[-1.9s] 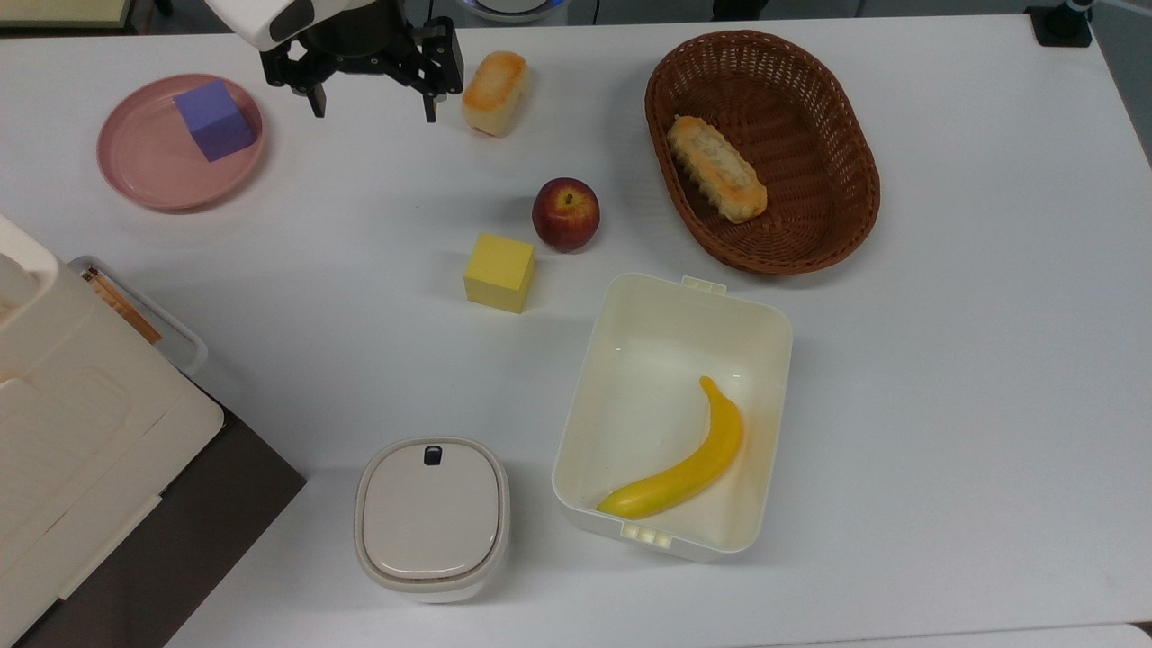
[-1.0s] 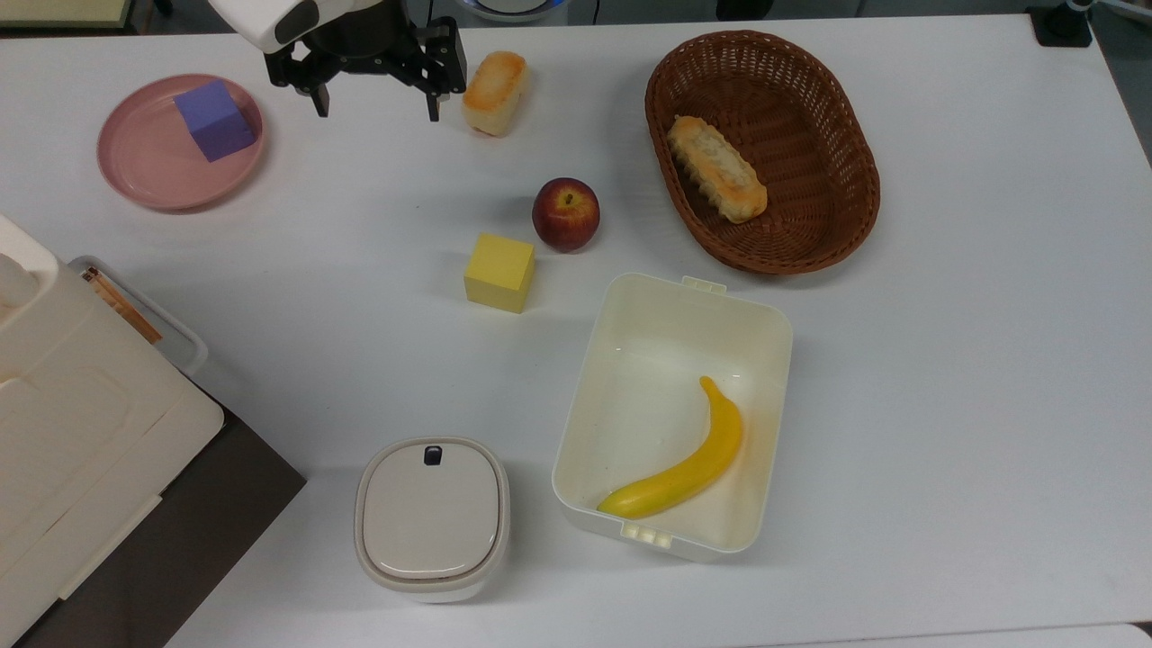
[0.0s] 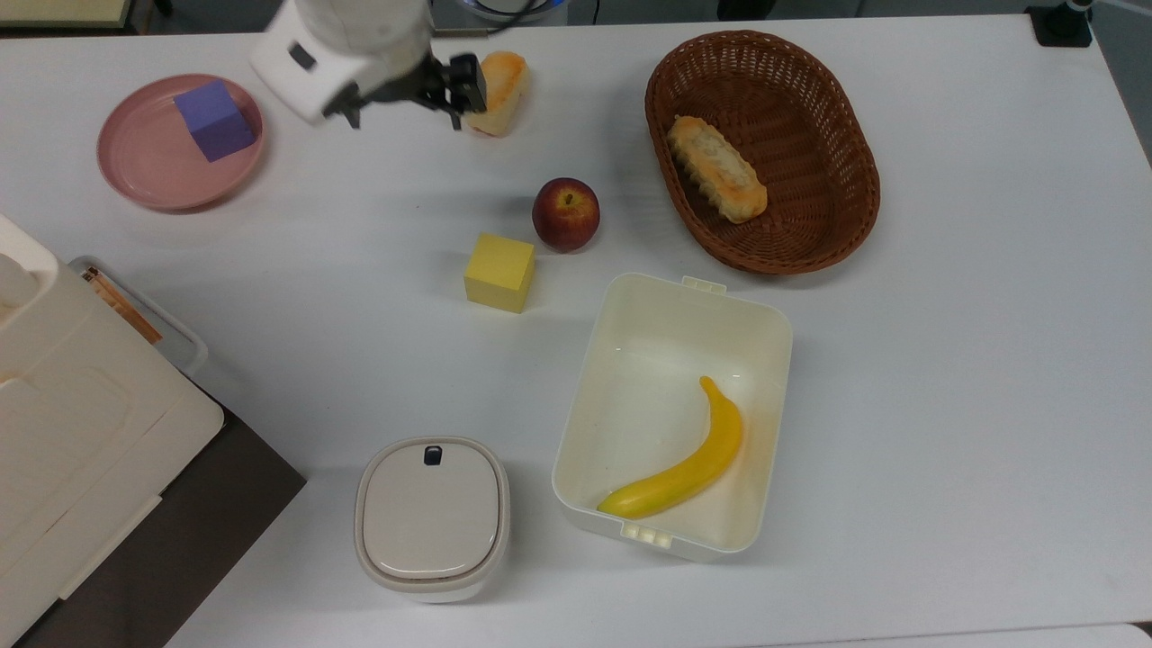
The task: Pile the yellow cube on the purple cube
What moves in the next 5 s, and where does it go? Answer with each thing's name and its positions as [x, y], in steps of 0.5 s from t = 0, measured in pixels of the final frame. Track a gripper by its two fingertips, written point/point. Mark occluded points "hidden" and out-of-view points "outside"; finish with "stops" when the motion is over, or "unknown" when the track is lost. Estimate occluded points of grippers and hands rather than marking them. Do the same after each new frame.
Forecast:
yellow cube: [499, 272] [499, 272] [499, 272] [502, 274] [503, 275] [483, 266] [395, 208] [304, 133] [232, 66] [199, 45] [190, 72]
gripper: [358, 120]/[450, 123] [415, 188]/[500, 195] [443, 238]/[522, 255] [456, 256]/[532, 275] [472, 265]/[519, 277] [462, 261]/[506, 272] [362, 193]/[412, 205] [269, 126]/[321, 133] [196, 32]/[247, 32] [161, 23]/[210, 23] [159, 63]/[205, 62]

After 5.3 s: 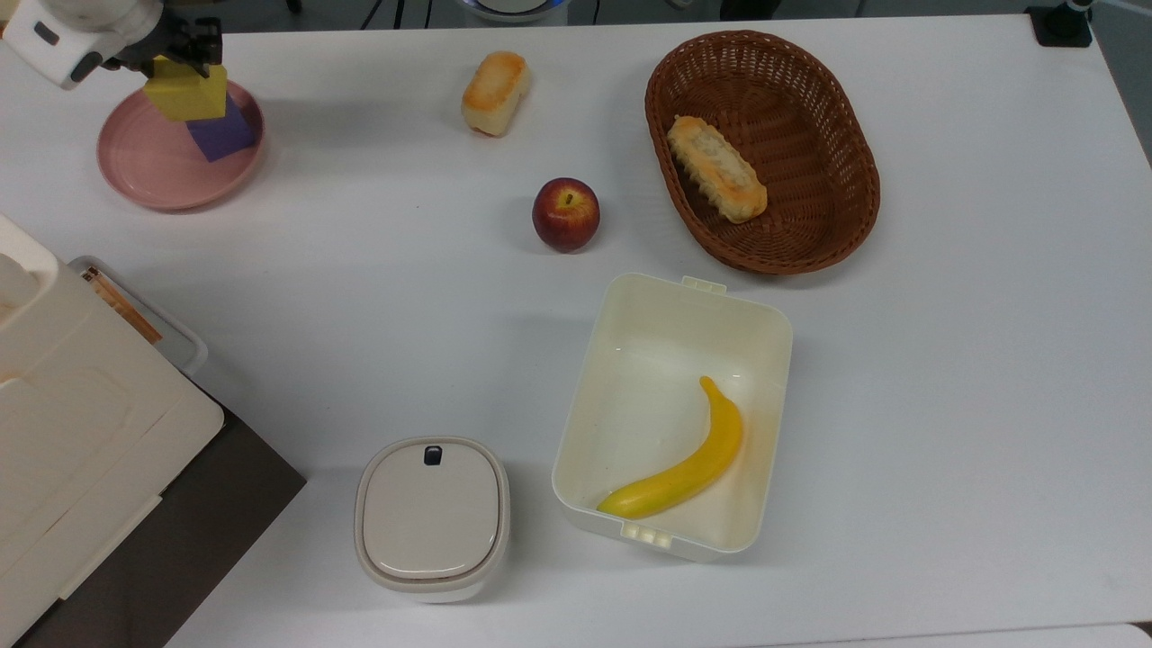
yellow cube: [185, 85] [195, 90] [214, 132] [209, 156] [207, 158] [207, 158] [207, 158] [206, 160] [204, 167] stops
gripper: [154, 71]/[201, 71] [141, 71]/[205, 70] [135, 69]/[219, 67] [144, 64]/[234, 59] [156, 82]/[243, 75] [165, 123]/[248, 115] [151, 141]/[232, 131] [158, 151]/[228, 141] [171, 152]/[218, 145] [152, 142]/[222, 132] [150, 147]/[231, 133]

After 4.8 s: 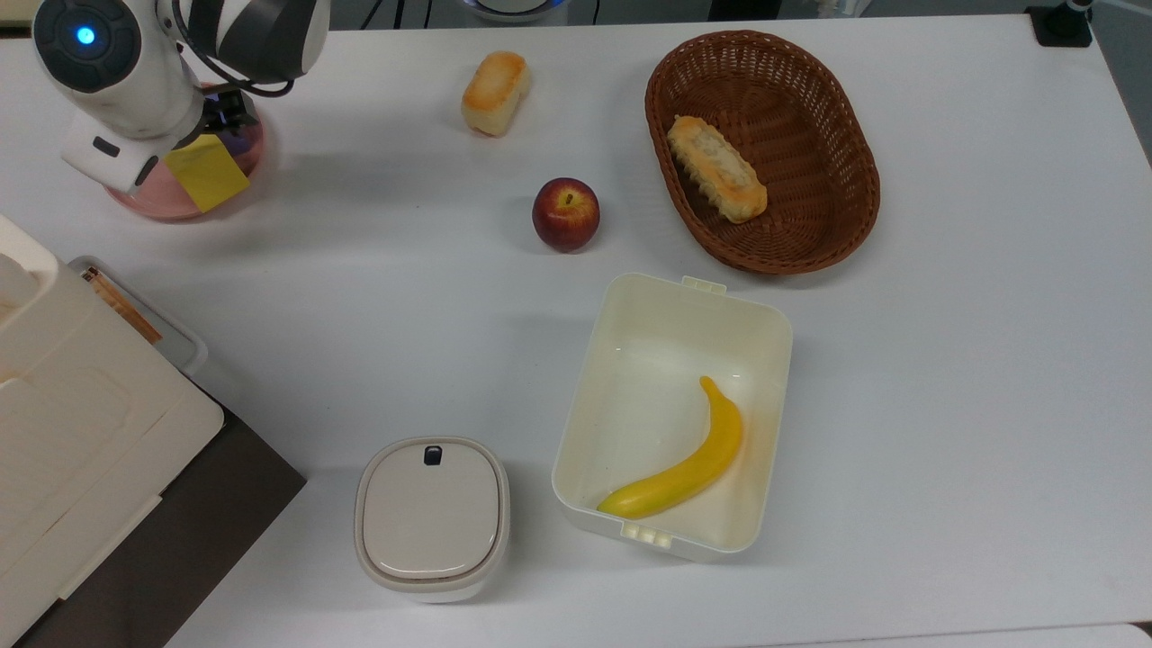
yellow cube: [205, 171] [205, 171] [207, 170] [206, 154] [193, 117] [186, 89] [171, 75] [164, 82] [149, 124] stops
gripper: [147, 144]/[229, 131] [158, 156]/[237, 141] [160, 167]/[239, 151] [174, 168]/[226, 156] [150, 123]/[205, 108] [154, 86]/[201, 69] [132, 71]/[181, 55] [122, 81]/[197, 54] [124, 84]/[200, 56] [103, 84]/[193, 58] [79, 64]/[180, 51]

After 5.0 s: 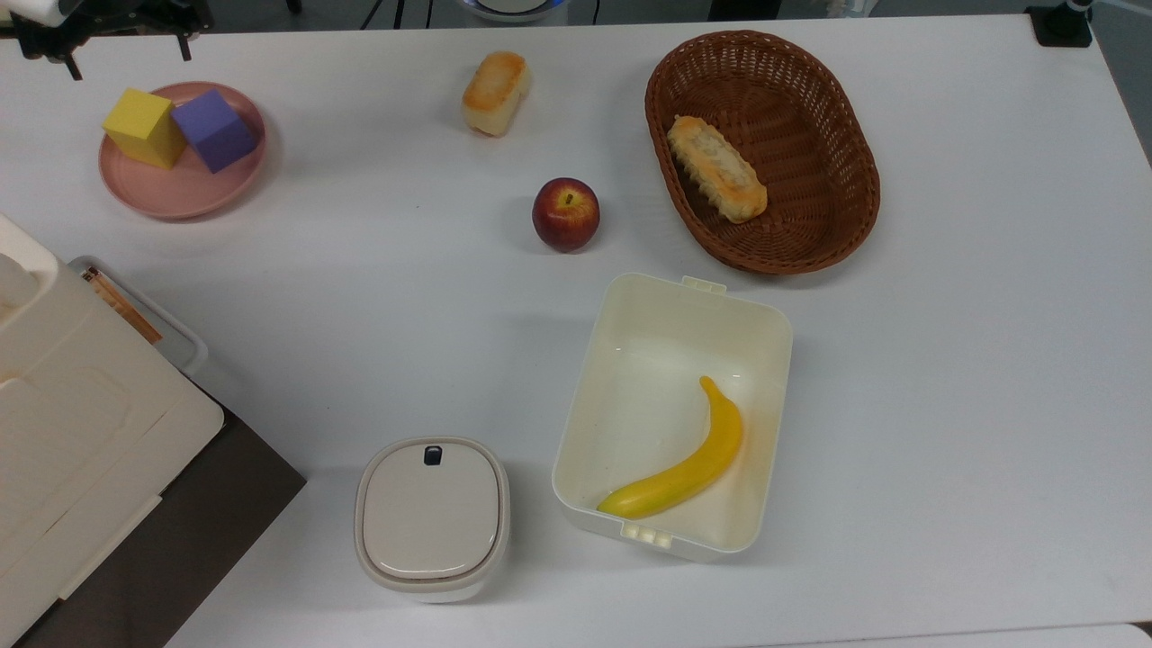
yellow cube: [144, 128] [144, 128] [144, 128] [144, 128] [144, 128] [144, 128] [141, 126] [135, 92] [181, 97] [195, 104] [206, 102]
gripper: [78, 64]/[180, 51] [67, 55]/[158, 34] [48, 48]/[118, 8] [64, 112]/[116, 58] [100, 146]/[142, 87] [111, 151]/[150, 92] [117, 137]/[140, 102] [100, 101]/[125, 65] [150, 105]/[173, 66] [161, 110]/[184, 71] [173, 111]/[196, 74]

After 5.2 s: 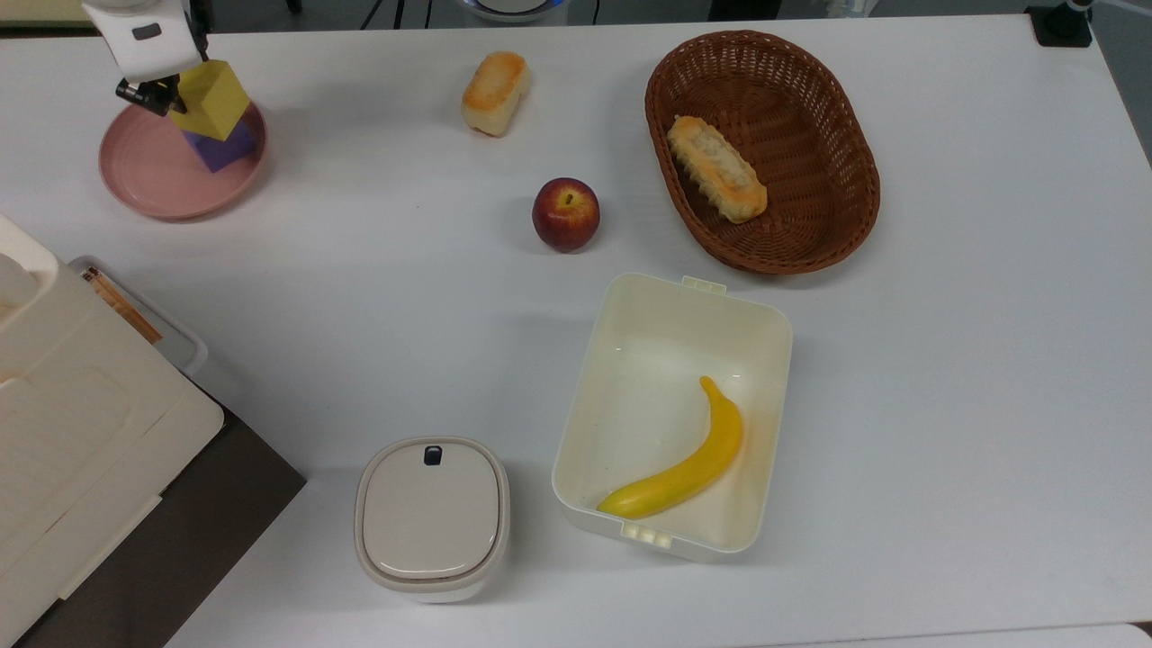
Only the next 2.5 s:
gripper: [176, 106]/[200, 69] [169, 97]/[193, 61] [163, 103]/[188, 67] [140, 108]/[187, 50] [114, 64]/[175, 4] [218, 83]/[307, 45]

